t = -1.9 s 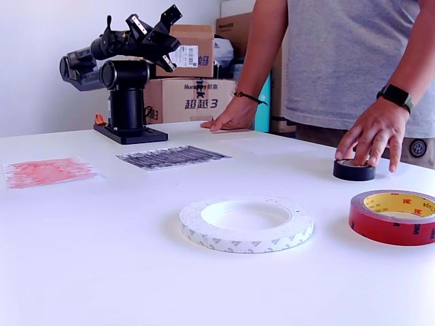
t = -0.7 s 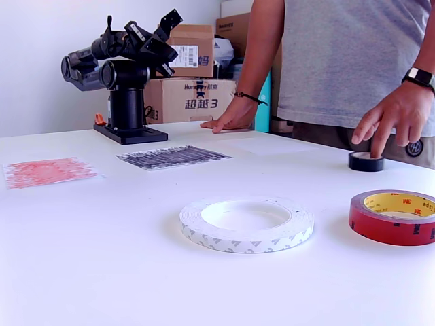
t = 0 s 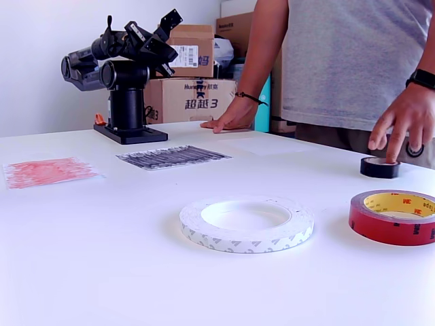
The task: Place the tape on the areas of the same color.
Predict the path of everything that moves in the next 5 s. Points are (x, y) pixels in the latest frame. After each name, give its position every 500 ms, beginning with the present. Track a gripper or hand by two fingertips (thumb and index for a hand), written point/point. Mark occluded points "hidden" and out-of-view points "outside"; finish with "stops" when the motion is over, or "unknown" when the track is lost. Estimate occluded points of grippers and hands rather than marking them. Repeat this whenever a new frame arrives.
black tape roll: (380, 168) (396, 170) (388, 168) (384, 166) (386, 167) (382, 168) (377, 167) (373, 167) (358, 165) (344, 164) (344, 164)
robot gripper: (174, 53)/(177, 56) (174, 53)/(177, 56) (174, 53)/(177, 56) (174, 53)/(177, 56) (174, 53)/(177, 56) (174, 53)/(177, 56) (174, 53)/(177, 56) (174, 53)/(177, 56) (174, 53)/(177, 56) (174, 53)/(177, 56) (180, 18)/(182, 22)
hand with bracelet on the left: (214, 132)/(201, 126) (214, 132)/(201, 126) (214, 132)/(201, 126) (215, 132)/(201, 126) (215, 132)/(201, 126) (215, 132)/(201, 126) (216, 132)/(201, 126) (216, 132)/(201, 126) (216, 131)/(201, 126) outside (290, 138)/(281, 139)
hand with watch on the right: (372, 148)/(390, 164) (387, 151)/(401, 166) (367, 145)/(385, 163) (372, 152)/(385, 161) (376, 154)/(389, 163) (375, 152)/(386, 164) (378, 154)/(386, 161) (375, 154)/(387, 158) (368, 152)/(377, 157) (370, 146)/(379, 149) (402, 160)/(414, 162)

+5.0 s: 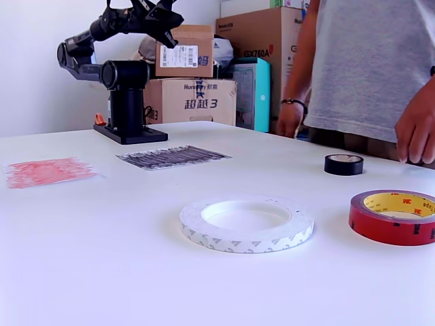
black tape roll: (344, 164) (344, 164) (344, 164) (344, 164) (344, 164) (344, 164) (338, 165) (269, 176) (249, 181) (279, 178) (318, 174)
robot gripper: (180, 18)/(182, 22) outside outside outside outside (285, 39)/(287, 38) (294, 57)/(297, 55) (316, 99)/(318, 98) (301, 121)/(304, 120) (282, 129)/(290, 127) (263, 135)/(279, 133)
hand with bracelet on the left: (290, 138)/(281, 139) outside outside outside (413, 81)/(401, 84) outside outside outside outside outside outside
hand with watch on the right: (402, 160)/(414, 162) outside outside outside (434, 193)/(426, 197) (430, 177)/(421, 181) (379, 163)/(368, 161) (297, 178)/(280, 172) outside outside outside

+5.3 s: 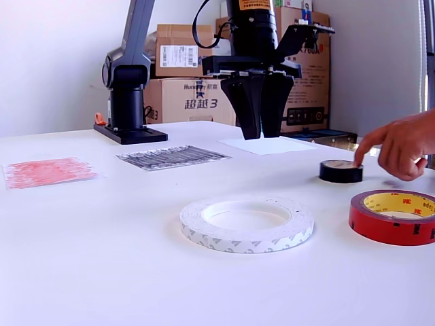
black tape roll: (341, 171) (372, 170) (357, 167) (298, 186) (281, 198) (281, 198) (281, 198) (281, 198) (281, 198) (276, 197) (270, 196)
robot gripper: (252, 139)/(272, 137) (289, 133)/(304, 131) (338, 122)/(353, 120) (344, 146)/(363, 143) (316, 133)/(338, 129) (280, 136)/(307, 133) (242, 145)/(275, 141) (228, 163)/(261, 160) (237, 167)/(271, 163) (238, 178)/(266, 174) (235, 191)/(256, 189)
hand with bracelet on the left: outside outside outside outside outside outside (402, 150)/(408, 158) (400, 152)/(399, 161) (397, 155)/(390, 161) (398, 141)/(392, 147) (400, 123)/(397, 130)
hand with watch on the right: (381, 161)/(356, 166) (407, 155)/(386, 158) (384, 156)/(368, 156) (327, 182)/(311, 179) outside outside outside outside outside outside outside

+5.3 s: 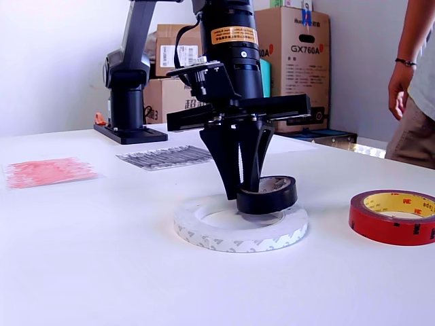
black tape roll: (266, 195) (282, 133) (249, 61) (176, 62) (156, 129) (169, 142) (173, 145) (173, 150) stops
robot gripper: (233, 199)/(250, 198) (252, 140)/(268, 137) (223, 69)/(237, 64) (153, 67)/(163, 64) (144, 134)/(149, 131) (157, 146)/(164, 143) (161, 149)/(168, 146) (162, 152)/(170, 150) (164, 150)/(174, 148) (166, 147)/(178, 147) (178, 104)/(198, 103)
hand with bracelet on the left: (402, 112)/(400, 120) (405, 131)/(407, 137) (399, 135)/(402, 142) (400, 140)/(404, 148) (403, 152)/(403, 157) (397, 157)/(388, 162) (395, 158)/(391, 163) (393, 157)/(398, 162) stops

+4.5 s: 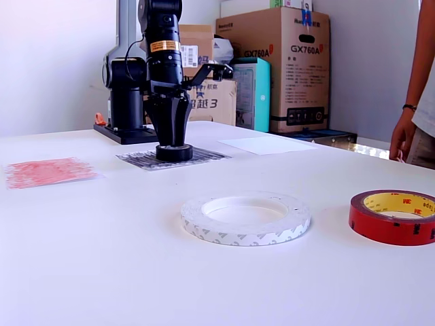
white tape roll: (246, 218) (246, 218) (246, 218) (246, 218) (246, 218) (246, 218) (246, 218) (246, 218) (251, 203) (291, 115) (318, 74)
robot gripper: (166, 147)/(178, 147) (178, 104)/(198, 103) (190, 60)/(219, 60) (194, 56)/(229, 55) (186, 110)/(223, 108) (178, 164)/(217, 161) (180, 188)/(217, 186) (185, 204)/(219, 204) (194, 199)/(218, 197) (235, 120)/(259, 117) (295, 72)/(306, 68)
hand with bracelet on the left: (394, 158)/(400, 163) (393, 158)/(400, 163) (393, 158)/(400, 163) (394, 158)/(398, 163) (395, 159)/(393, 162) (397, 159)/(388, 162) (399, 157)/(390, 162) (400, 155)/(394, 162) (400, 153)/(396, 162) (402, 153)/(398, 162) (400, 156)/(404, 163)

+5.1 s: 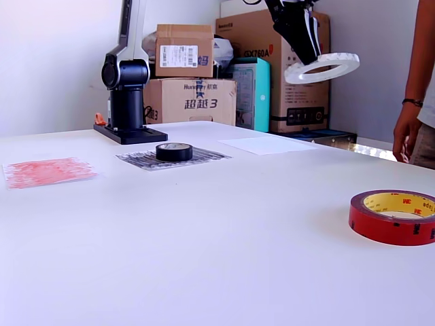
white tape roll: (322, 68) (302, 91) (282, 114) (267, 133) (267, 136) (267, 138) (268, 140) stops
robot gripper: (308, 65)/(316, 60) (291, 89)/(297, 85) (275, 114)/(278, 111) (262, 134)/(262, 132) (263, 137)/(263, 134) (263, 140)/(264, 136) (265, 139)/(265, 136) (264, 139)/(264, 134) (276, 111)/(281, 108) outside outside
hand with bracelet on the left: (399, 156)/(405, 163) (379, 154)/(380, 158) (358, 151)/(355, 153) (338, 148)/(331, 149) (321, 145)/(313, 147) (307, 143)/(297, 146) (303, 142)/(291, 144) (311, 143)/(300, 145) stops

